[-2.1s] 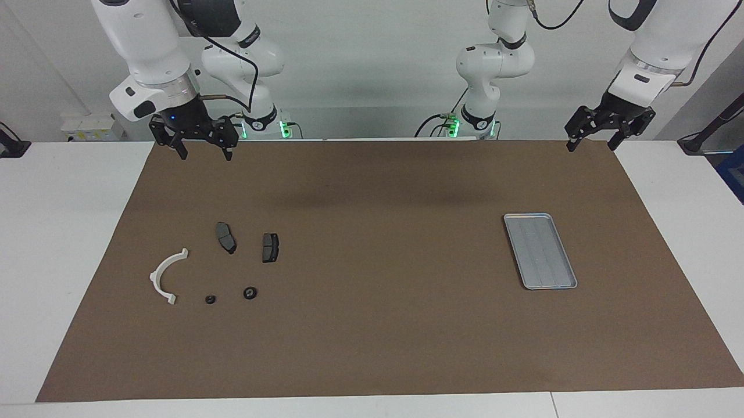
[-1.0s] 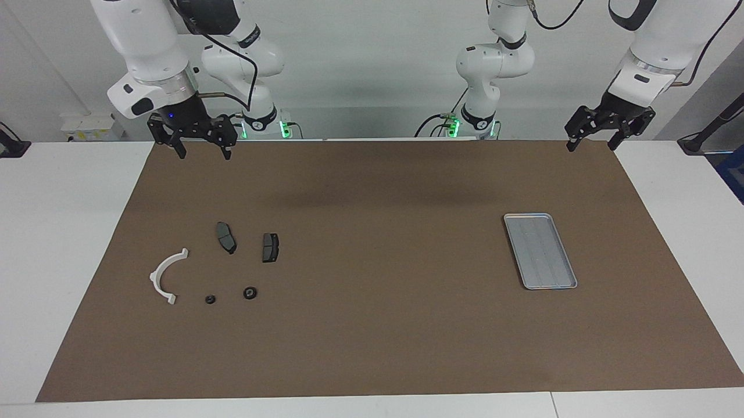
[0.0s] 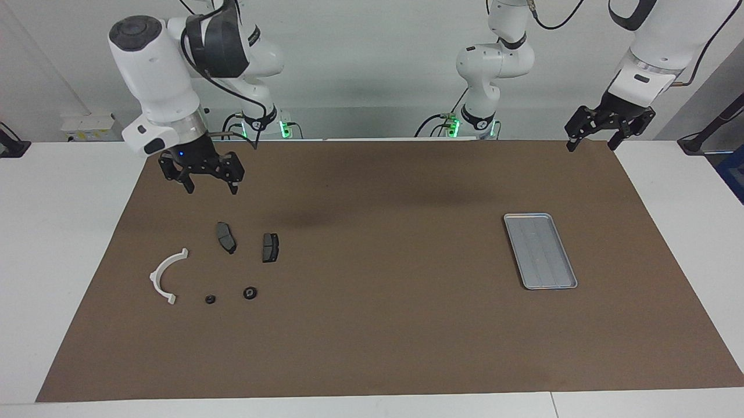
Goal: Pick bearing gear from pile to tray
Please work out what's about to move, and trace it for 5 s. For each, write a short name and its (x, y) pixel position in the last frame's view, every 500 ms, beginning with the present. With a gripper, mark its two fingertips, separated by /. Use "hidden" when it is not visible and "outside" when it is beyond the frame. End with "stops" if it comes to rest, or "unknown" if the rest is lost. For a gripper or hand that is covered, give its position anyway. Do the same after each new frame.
larger black bearing gear: (250, 293) (250, 293) (250, 293) (250, 293) (250, 293) (250, 293) (254, 274) (267, 251) (346, 205) (394, 203) (395, 220)
robot's right gripper: (199, 207)/(237, 210) (231, 259)/(264, 266) (237, 277)/(268, 287) (237, 285)/(267, 296) (241, 291)/(260, 298) (244, 294)/(255, 298) (242, 287)/(254, 291) (259, 247)/(272, 251) (341, 200)/(352, 206) (385, 199)/(395, 205) (388, 222)/(397, 228)

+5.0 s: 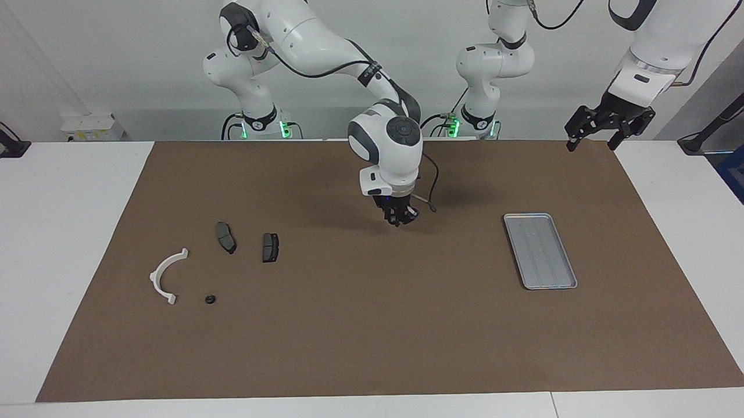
robot's left gripper: (573, 148)/(611, 146) (573, 148)/(611, 146) (573, 148)/(611, 146) (573, 148)/(611, 146) (573, 148)/(611, 146) (573, 148)/(611, 146) (573, 148)/(611, 146) (559, 147)/(598, 147) (459, 161)/(495, 160) (408, 192)/(440, 190) (392, 217)/(423, 214)
robot's right gripper: (388, 222)/(397, 228) (387, 230)/(396, 236) (384, 230)/(396, 238) (332, 228)/(360, 246) (237, 250)/(267, 266) (208, 277)/(237, 291) (196, 293)/(225, 306) (198, 298)/(224, 309) (206, 303)/(216, 307) (208, 304)/(215, 307) (206, 294)/(214, 297)

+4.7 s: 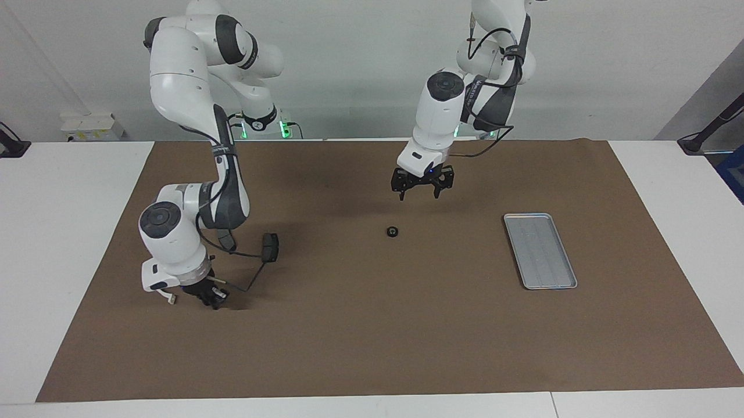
larger black bearing gear: (392, 231) (392, 231) (392, 231) (392, 231) (392, 231) (406, 232) (421, 233) (499, 223) (565, 217) (558, 222) (541, 226)
smaller black bearing gear: (210, 300) (208, 288) (196, 260) (198, 245) (200, 231) (202, 229) (204, 229) (254, 220) (325, 206) (369, 206) (390, 222)
robot's left gripper: (403, 200)/(434, 197) (388, 225)/(418, 221) (384, 232)/(414, 228) (380, 231)/(409, 228) (380, 231)/(407, 229) (387, 233)/(397, 231) (407, 236)/(419, 235) (508, 218)/(522, 217) (567, 215)/(580, 216) (542, 223)/(554, 225) (534, 227)/(546, 228)
robot's right gripper: (208, 303)/(215, 307) (203, 288)/(211, 291) (189, 258)/(198, 260) (190, 233)/(199, 235) (194, 230)/(204, 232) (194, 230)/(204, 232) (196, 230)/(205, 232) (238, 225)/(248, 228) (330, 204)/(338, 207) (379, 210)/(386, 213) (389, 230)/(395, 233)

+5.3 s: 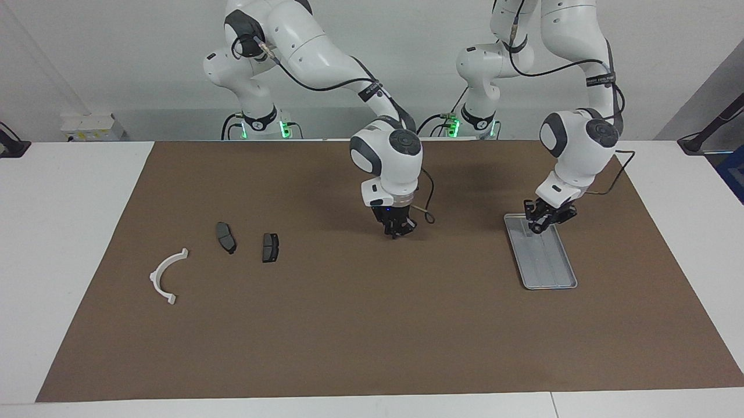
smaller black bearing gear: (393, 233) (393, 235) (393, 235) (393, 235) (393, 235) (393, 235) (393, 235) (416, 233) (461, 229) (505, 225) (527, 223)
robot's left gripper: (531, 227)/(542, 228) (527, 228)/(538, 229) (523, 230)/(536, 231) (515, 226)/(545, 228) (423, 216)/(452, 212) (384, 218)/(411, 214) (380, 232)/(406, 228) (386, 237)/(406, 234) (393, 237)/(401, 236) (469, 229)/(478, 228) (560, 227)/(569, 228)
robot's right gripper: (388, 234)/(394, 238) (389, 237)/(395, 240) (378, 233)/(398, 245) (333, 231)/(363, 248) (248, 229)/(287, 234) (192, 232)/(234, 231) (188, 231)/(230, 230) (188, 230)/(231, 229) (194, 212)/(235, 210) (186, 164)/(230, 162) (181, 158)/(224, 157)

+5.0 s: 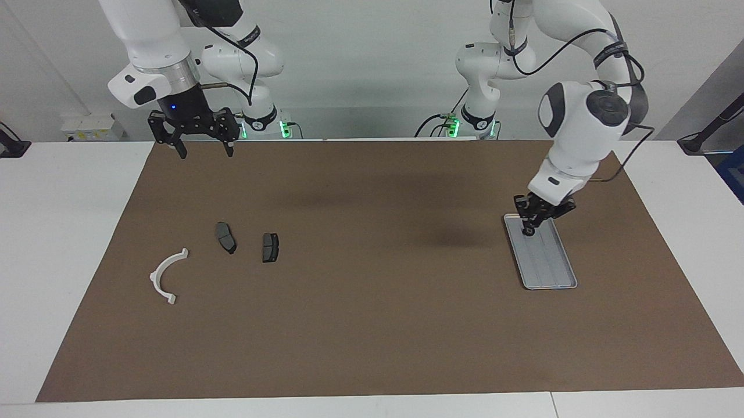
smaller black bearing gear: (527, 223) (555, 243) (544, 256) (539, 258) stops
robot's left gripper: (560, 227)/(569, 228) (556, 246)/(564, 247) (542, 258)/(550, 259) (536, 258)/(544, 259) (534, 258)/(546, 259) (539, 249)/(572, 251) (564, 213)/(600, 211) (582, 180)/(616, 174) (565, 150)/(601, 146) (555, 138)/(593, 135) (549, 137)/(587, 135)

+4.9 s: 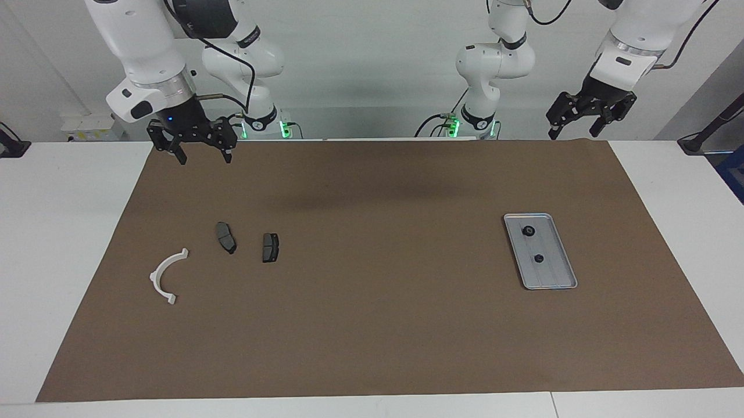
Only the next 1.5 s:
robot's left gripper: (551, 137)/(589, 134) (541, 143)/(579, 141) stops

